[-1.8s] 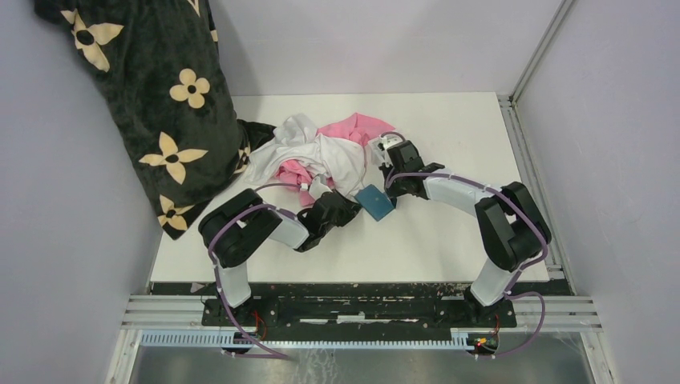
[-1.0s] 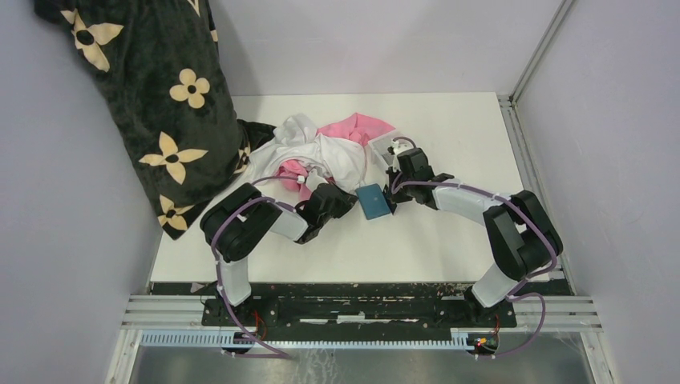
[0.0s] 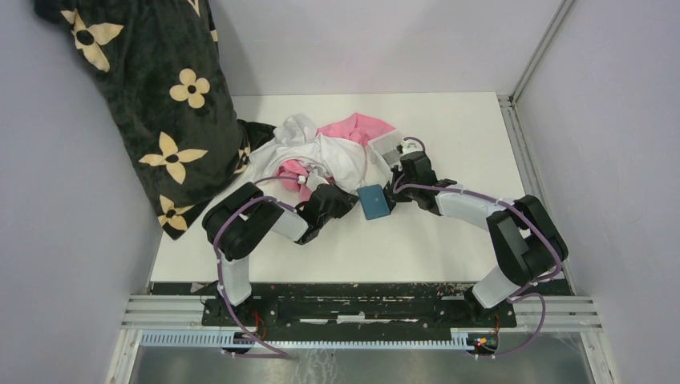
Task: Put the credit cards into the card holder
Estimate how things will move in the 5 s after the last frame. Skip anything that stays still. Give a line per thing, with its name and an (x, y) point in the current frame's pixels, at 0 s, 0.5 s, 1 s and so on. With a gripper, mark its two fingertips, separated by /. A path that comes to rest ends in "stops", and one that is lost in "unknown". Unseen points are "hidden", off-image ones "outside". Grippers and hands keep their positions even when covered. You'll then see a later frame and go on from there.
blue card holder: (374, 202) (374, 202) (374, 202) (374, 202) (375, 202) (375, 202) (378, 206) (377, 210) (371, 213) (366, 216) (366, 216)
black credit card: (390, 200) (389, 200) (389, 198) (389, 197) (388, 197) (387, 196) (379, 197) (371, 202) (369, 207) stops
robot's left gripper: (356, 199)/(357, 198) (356, 200)/(357, 199) (356, 200)/(357, 199) (357, 200)/(357, 199) (357, 200)/(358, 199) (359, 200)/(359, 200) (363, 201)/(363, 201) (368, 206)/(369, 206) (362, 213)/(363, 213) (339, 223)/(341, 223) (347, 225)/(350, 224)
robot's right gripper: (389, 192)/(389, 192) (389, 194)/(389, 194) (390, 192)/(390, 192) (389, 192)/(389, 192) (388, 192)/(388, 192) (386, 193)/(386, 193) (381, 187)/(381, 187) (369, 198)/(369, 198) (368, 205)/(368, 205) (364, 209)/(364, 209) (364, 210)/(364, 210)

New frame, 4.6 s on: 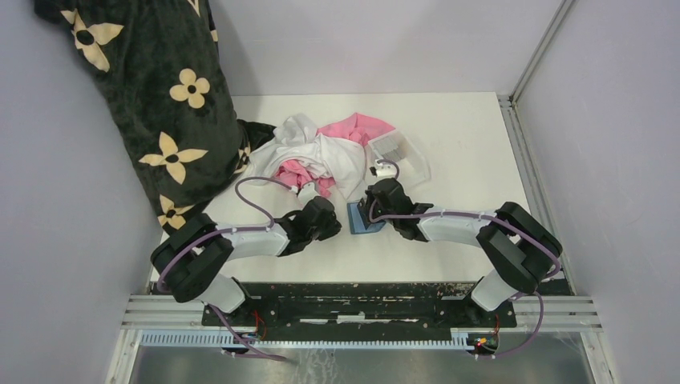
black credit card: (367, 212) (368, 212) (370, 212) (372, 212) (379, 212) (383, 210) (386, 209) (385, 210) (383, 210) (381, 210) (378, 209)
robot's left gripper: (337, 225)/(339, 225) (350, 224)/(352, 223) (359, 221)/(361, 220) (361, 218)/(363, 218) (361, 218)/(363, 217) (361, 218)/(363, 217) (361, 218)/(363, 218) (359, 220)/(361, 220) stops
robot's right gripper: (364, 209)/(364, 209) (364, 210)/(364, 210) (364, 211)/(364, 211) (369, 207)/(369, 207) (379, 206)/(379, 206) (384, 203)/(384, 203) (383, 204)/(383, 204) (383, 208)/(383, 208) (382, 206)/(382, 206) stops

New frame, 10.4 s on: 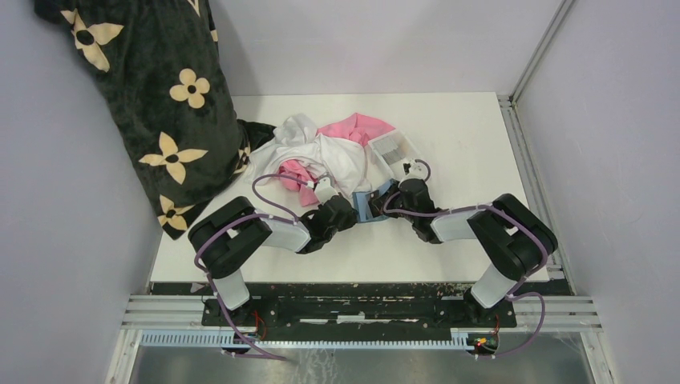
blue card holder: (377, 203) (376, 202) (376, 202) (375, 201) (376, 198) (377, 196) (377, 195) (379, 199) (384, 203) (389, 205) (392, 206)
robot's left gripper: (355, 214)/(356, 214) (355, 214)/(356, 214) (355, 214)/(356, 213) (353, 212)/(354, 212) (352, 207)/(353, 207) (351, 201)/(352, 201) (351, 198)/(352, 198) (352, 196)/(353, 195) (354, 195)/(355, 195) (361, 205)/(361, 205) (372, 215)/(372, 215)
robot's right gripper: (373, 203)/(373, 203) (372, 201)/(372, 201) (372, 203)/(372, 203) (371, 203)/(371, 203) (371, 201)/(371, 201) (370, 200)/(370, 200) (370, 201)/(370, 201) (370, 207)/(379, 209) (378, 209)/(391, 210) (380, 212)/(395, 211) (382, 216)/(398, 213)

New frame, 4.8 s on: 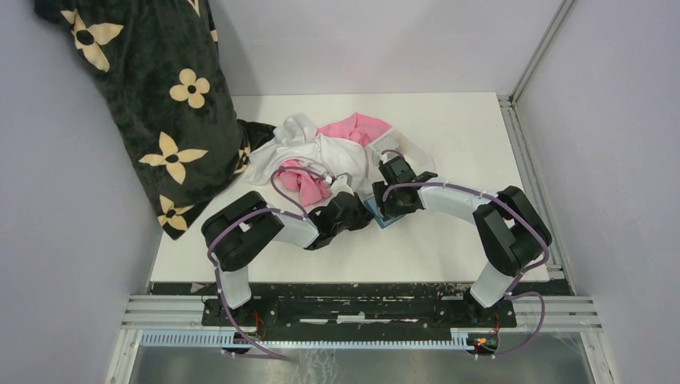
blue card holder: (391, 206) (395, 205) (398, 205) (400, 204) (401, 204) (400, 204) (397, 204) (396, 205) (397, 205) (402, 207) (408, 210)
robot's left gripper: (371, 216)/(371, 216) (373, 212)/(373, 212) (375, 210)/(376, 209) (376, 209)/(376, 209) (376, 209)/(377, 208) (376, 207)/(376, 207) (372, 204)/(373, 204) (370, 203)/(370, 202) (366, 203)/(366, 203) (360, 204)/(361, 204) (361, 213)/(362, 213)
robot's right gripper: (380, 216)/(396, 212) (384, 212)/(402, 207) (387, 208)/(405, 203) (386, 203)/(403, 199) (386, 202)/(404, 197) (385, 204)/(402, 198) (384, 204)/(398, 199) (379, 204)/(397, 199) (380, 194)/(398, 189) (395, 192)/(410, 189) (406, 198)/(415, 197)

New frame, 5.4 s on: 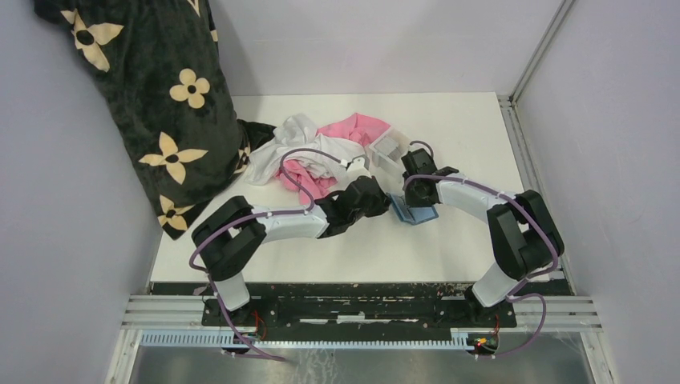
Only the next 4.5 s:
blue card holder: (414, 208) (418, 210) (412, 211) (406, 212) (401, 212) stops
black credit card: (406, 210) hidden hidden (397, 214) (392, 213) stops
robot's left gripper: (389, 201)/(389, 200) (402, 201)/(403, 200) (396, 210)/(397, 210) (389, 212)/(390, 212) (384, 210)/(385, 210) (374, 212)/(377, 211) (378, 202)/(383, 201) (382, 196)/(387, 195) (369, 179)/(374, 178) (374, 160)/(378, 158)
robot's right gripper: (410, 204)/(416, 204) (409, 207)/(414, 207) (408, 207)/(411, 207) (408, 206)/(412, 206) (408, 205)/(415, 205) (408, 205)/(415, 205) (406, 205)/(413, 205) (403, 200)/(414, 200) (397, 154)/(416, 152) (389, 137)/(406, 135)

